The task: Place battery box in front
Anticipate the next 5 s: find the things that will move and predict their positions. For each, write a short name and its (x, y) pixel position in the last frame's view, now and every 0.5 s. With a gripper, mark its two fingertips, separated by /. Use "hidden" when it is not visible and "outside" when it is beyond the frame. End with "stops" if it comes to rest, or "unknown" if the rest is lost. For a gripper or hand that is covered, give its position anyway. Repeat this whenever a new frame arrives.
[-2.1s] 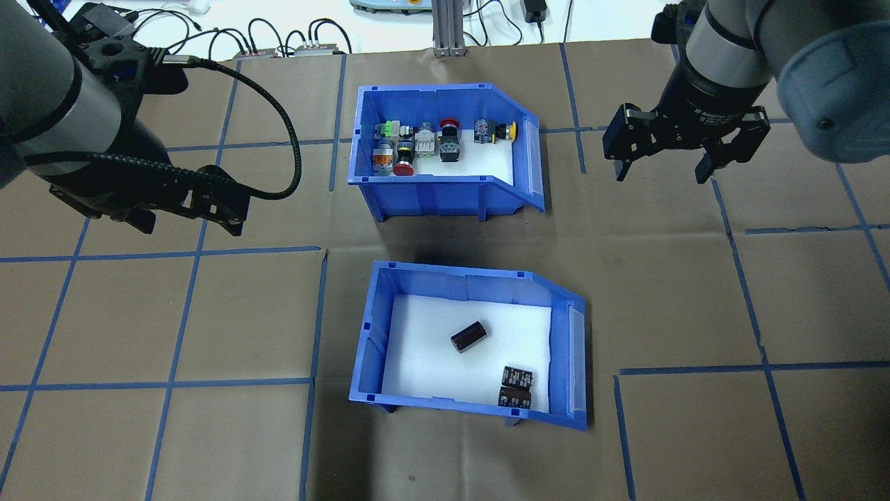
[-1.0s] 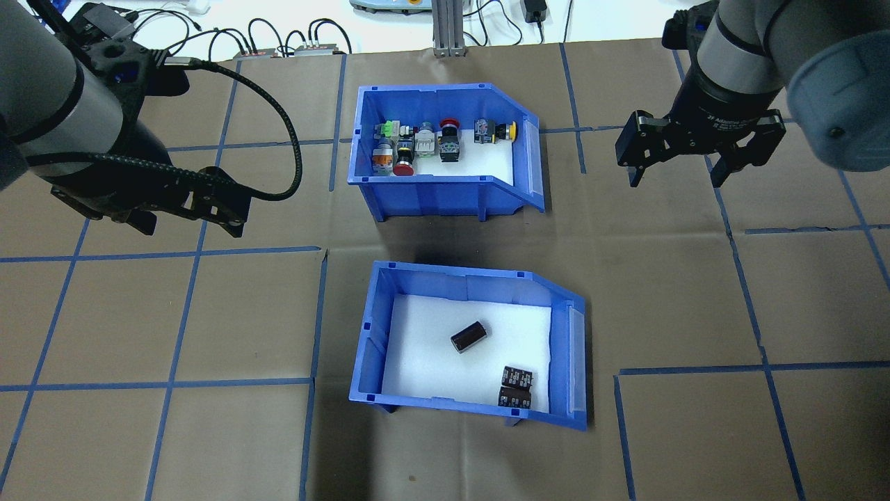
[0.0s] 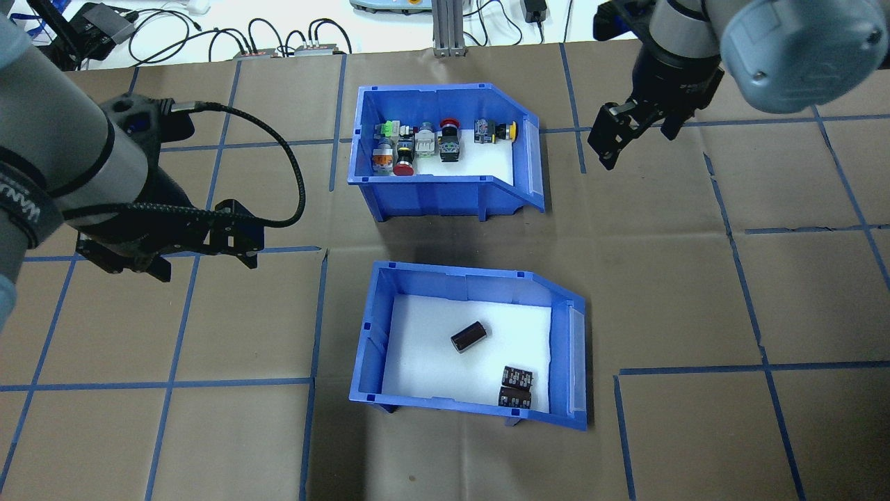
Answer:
blue bin with black batteries: (469, 344) (469, 344) (469, 344) (469, 344) (469, 344) (469, 344) (469, 345) (459, 328) (422, 271) (377, 207) (399, 160)
blue bin with colourful push buttons: (446, 152) (446, 152) (446, 152) (446, 152) (446, 152) (446, 152) (448, 149) (480, 133) (558, 118) (644, 112) (701, 132)
robot's left gripper: (172, 274)/(251, 262) (207, 360)/(269, 308) (316, 421)/(352, 353) (394, 452)/(414, 383) (419, 452)/(433, 385) (431, 441)/(439, 394) (448, 411)/(448, 411) (447, 399)/(447, 399) (390, 338)/(390, 338) (346, 263)/(346, 263) (376, 207)/(376, 207)
robot's right gripper: (606, 164)/(663, 137) (520, 145)/(553, 103) (449, 161)/(466, 114) (427, 187)/(432, 141) (422, 215)/(426, 175) (427, 204)/(428, 195) (428, 189)/(429, 185) (457, 165)/(457, 162) (541, 150)/(541, 146) (636, 140)/(636, 137) (715, 164)/(713, 160)

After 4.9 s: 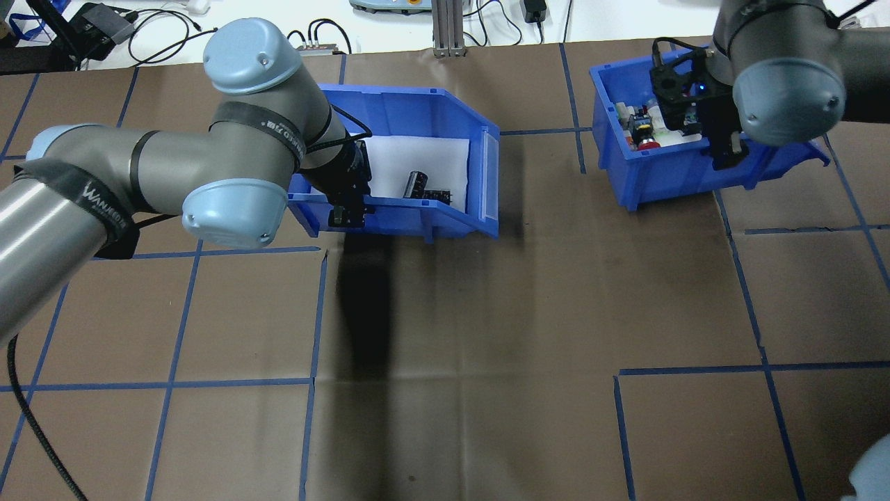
blue bin with black batteries: (395, 163) (429, 143) (451, 138) (451, 151) stops
blue bin with colourful push buttons: (698, 128) (720, 164) (724, 180) (725, 196) (716, 214) (675, 237) (617, 261) (557, 288) (512, 310) (504, 317) (503, 319)
robot's left gripper: (371, 211)/(371, 211) (408, 183)/(408, 183) (432, 190)/(434, 162) (437, 203)/(438, 159) (385, 190)/(403, 141) (274, 183)/(328, 140) (196, 168)/(278, 154) (180, 184)/(263, 185) (179, 207)/(257, 215) (164, 221)/(242, 229) (165, 232)/(242, 239)
robot's right gripper: (708, 159)/(706, 155) (746, 201)/(744, 196) (748, 223)/(746, 219) (744, 241)/(743, 237) (740, 265)/(739, 260) (695, 291)/(693, 286) (619, 319)/(618, 313) (545, 353)/(545, 347) (495, 380)/(494, 372) (491, 414)/(488, 349) (498, 397)/(497, 332)

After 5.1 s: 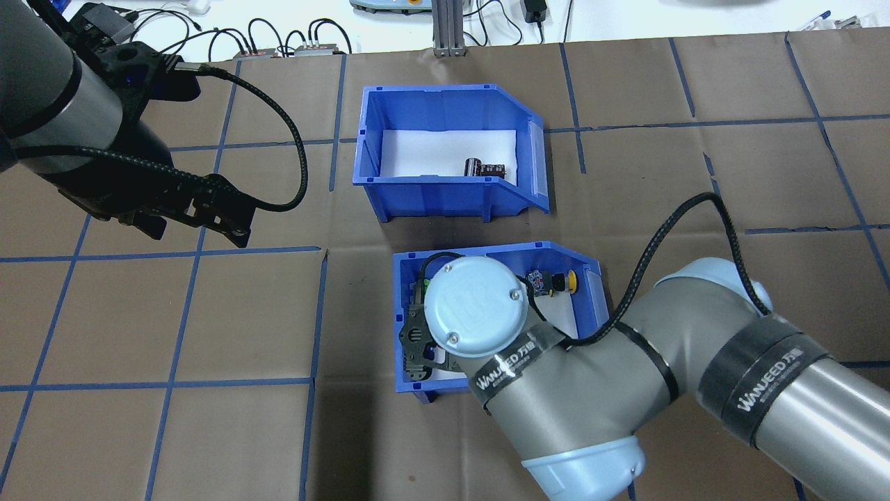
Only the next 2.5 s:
robot's left gripper: (165, 232)/(242, 240) (164, 235)/(242, 242) (170, 243)/(246, 251) (172, 253)/(247, 260) (171, 254)/(247, 260) (180, 271)/(253, 277)
robot's right gripper: (501, 391)/(501, 325) (540, 314)/(555, 252) (589, 243)/(629, 196) (624, 185)/(693, 168) (633, 168)/(710, 168) (632, 168)/(710, 169)

